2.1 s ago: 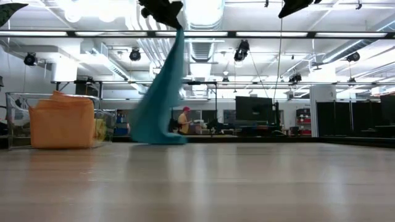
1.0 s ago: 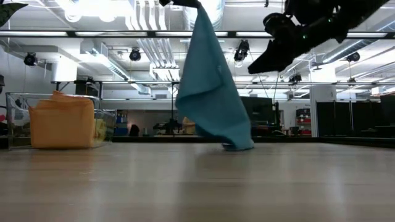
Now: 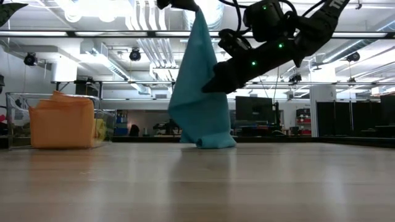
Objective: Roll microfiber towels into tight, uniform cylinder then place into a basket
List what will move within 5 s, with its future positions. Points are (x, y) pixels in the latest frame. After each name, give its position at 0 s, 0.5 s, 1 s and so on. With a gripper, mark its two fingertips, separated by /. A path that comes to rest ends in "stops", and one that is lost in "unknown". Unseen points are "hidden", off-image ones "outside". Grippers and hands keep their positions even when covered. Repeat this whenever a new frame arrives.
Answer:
teal microfiber towel: (201, 91) (201, 91) (202, 88) (203, 81) (211, 78) (228, 82) (221, 83) (224, 106) (231, 121) (244, 121) (247, 127)
robot's left gripper: (199, 10)/(199, 10) (199, 11)/(199, 11) (199, 11)/(199, 11) (195, 11)/(195, 11) (184, 20)/(184, 20) (186, 37)/(186, 37) (175, 29)/(175, 29) (171, 67)/(171, 67) (143, 109)/(143, 109) (145, 98)/(145, 98) (165, 105)/(165, 105)
robot's right gripper: (203, 91)/(208, 88) (203, 97)/(207, 95) (203, 95)/(205, 94) (212, 79)/(212, 79) (260, 40)/(260, 40) (269, 22)/(269, 22) (259, 25)/(259, 25) (281, 71)/(281, 71) (325, 108)/(325, 108) (350, 105)/(350, 105) (324, 110)/(324, 110)

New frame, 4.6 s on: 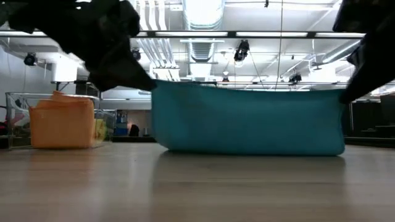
teal microfiber towel: (247, 121) (247, 129) (246, 134) (245, 136) (245, 138) (240, 136) (236, 135) (240, 141) (243, 141) stops
robot's left gripper: (153, 90)/(153, 90) (167, 107)/(167, 107) (175, 123)/(175, 123) (177, 127)/(177, 127) (183, 136)/(183, 136) (181, 132)/(181, 132) (178, 121)/(178, 121) (171, 127)/(171, 127) (184, 123)/(184, 123) (198, 127)/(201, 127) (197, 138)/(202, 136)
robot's right gripper: (342, 102)/(342, 102) (320, 111)/(320, 111) (308, 120)/(308, 120) (299, 123)/(299, 123) (299, 126)/(299, 126) (296, 125)/(296, 125) (294, 125)/(294, 125) (294, 128)/(294, 128) (286, 125)/(286, 125) stops

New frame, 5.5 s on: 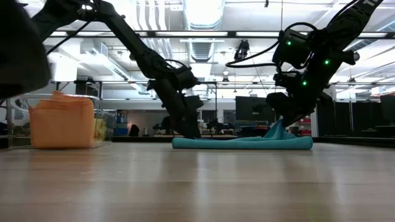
teal microfiber towel: (244, 141) (244, 141) (244, 141) (244, 141) (239, 137) (234, 136) (233, 134) (234, 134) (228, 139) (229, 142) (229, 142)
robot's left gripper: (194, 140)/(199, 138) (196, 139)/(200, 137) (195, 140)/(199, 139) (199, 138)/(201, 137) (194, 121)/(194, 121) (178, 124)/(178, 124) (190, 119)/(190, 119) (189, 119)/(189, 119) (186, 119)/(187, 119) (185, 114)/(192, 114) (183, 111)/(185, 109)
robot's right gripper: (284, 125)/(284, 125) (284, 125)/(284, 125) (284, 125)/(284, 125) (284, 125)/(284, 125) (277, 120)/(277, 120) (274, 119)/(274, 119) (286, 122)/(286, 122) (286, 122)/(286, 122) (282, 120)/(285, 120) (277, 118)/(288, 114) (275, 122)/(279, 120)

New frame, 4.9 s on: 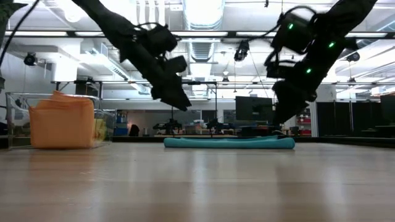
teal microfiber towel: (229, 142) (229, 142) (229, 142) (229, 142) (229, 142) (229, 142) (229, 142) (231, 143) (239, 141) (245, 132) (247, 138)
robot's left gripper: (187, 110)/(191, 106) (174, 117)/(167, 124) (170, 131)/(167, 132) (174, 139)/(170, 141) (169, 146)/(164, 148) (169, 148)/(165, 150) (168, 149)/(168, 149) (168, 149)/(168, 149) (167, 147)/(167, 147) (171, 116)/(171, 116) (187, 120)/(187, 120)
robot's right gripper: (274, 125)/(280, 123) (278, 106)/(279, 107) (281, 109)/(281, 109) (285, 115)/(286, 114) (285, 115)/(285, 114) (282, 114)/(279, 112) (285, 139)/(278, 134) (291, 150)/(288, 147) (311, 145)/(311, 145) (319, 113)/(319, 113) (308, 121)/(308, 121)

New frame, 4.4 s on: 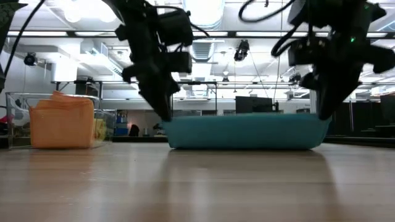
teal microfiber towel: (245, 131) (246, 136) (248, 141) (245, 140) (243, 140) (240, 139) (238, 140) stops
robot's left gripper: (167, 125)/(167, 125) (187, 114)/(187, 114) (192, 133)/(192, 133) (191, 132)/(191, 132) (191, 131)/(191, 131) (190, 131)/(190, 131) (189, 130)/(190, 130) (192, 110)/(195, 115) (195, 125)/(194, 128) (193, 144)/(193, 144) (189, 149)/(189, 149)
robot's right gripper: (322, 120)/(322, 120) (309, 117)/(309, 117) (303, 139)/(303, 139) (298, 136)/(298, 136) (289, 132)/(289, 132) (292, 133)/(292, 133) (292, 133)/(293, 131) (293, 117)/(294, 115) (282, 110)/(283, 110) (275, 132)/(275, 132) (291, 144)/(291, 144)

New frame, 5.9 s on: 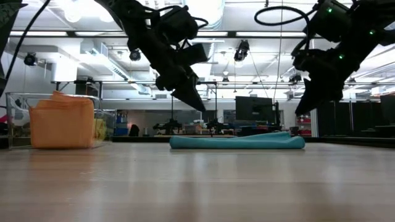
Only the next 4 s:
robot's left gripper: (203, 110)/(203, 110) (186, 121)/(185, 122) (181, 131)/(176, 136) (176, 145)/(170, 150) (175, 146)/(175, 146) (172, 148)/(172, 148) stops
robot's right gripper: (297, 113)/(297, 113) (297, 119)/(297, 120) (297, 124)/(297, 123) (299, 124)/(298, 123) (302, 124)/(295, 120) (304, 146)/(296, 141) (296, 142)/(292, 139) (303, 148)/(298, 145) (308, 146)/(308, 146)

